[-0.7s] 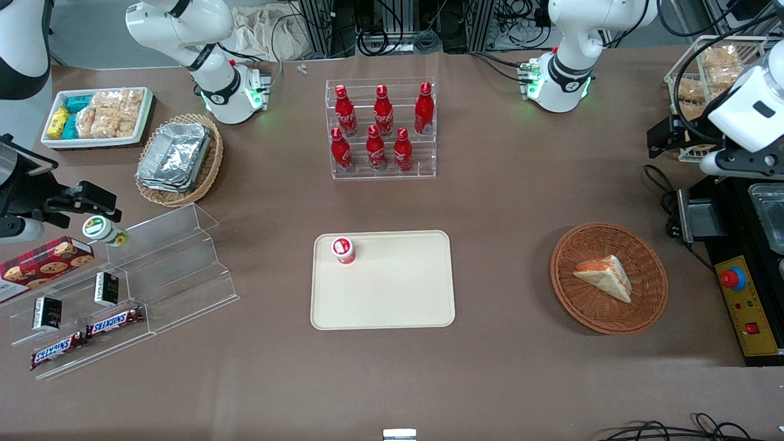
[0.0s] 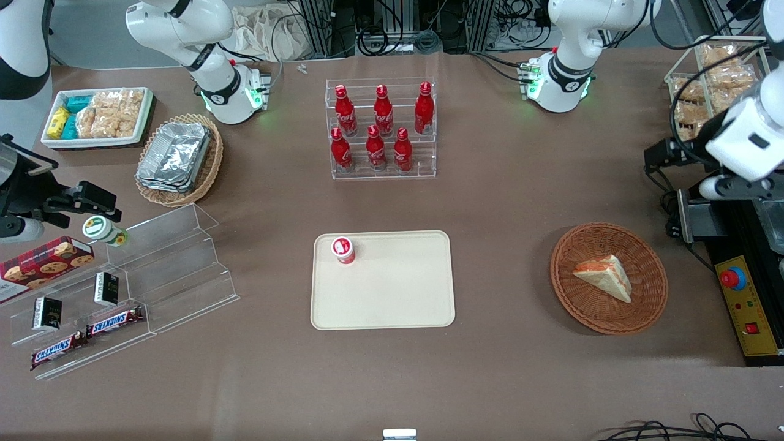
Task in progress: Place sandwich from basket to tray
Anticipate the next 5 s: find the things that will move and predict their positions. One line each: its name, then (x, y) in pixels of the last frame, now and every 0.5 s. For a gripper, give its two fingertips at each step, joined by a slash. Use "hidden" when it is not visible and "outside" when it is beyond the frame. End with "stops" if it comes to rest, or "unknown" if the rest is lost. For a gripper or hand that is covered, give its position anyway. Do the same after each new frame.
triangular sandwich: (605, 277) (605, 277) (605, 277) (605, 277) (582, 263) (558, 248) (510, 254) (451, 277) (435, 283) stops
right gripper: (648, 152)/(650, 172) (650, 217)/(656, 231) (637, 252)/(640, 267) (614, 265)/(606, 285) (585, 246)/(588, 271) (556, 228)/(569, 257) (503, 241)/(521, 260) (442, 277)/(460, 278) (425, 280)/(446, 280) (444, 269)/(468, 269) (494, 251)/(518, 254)

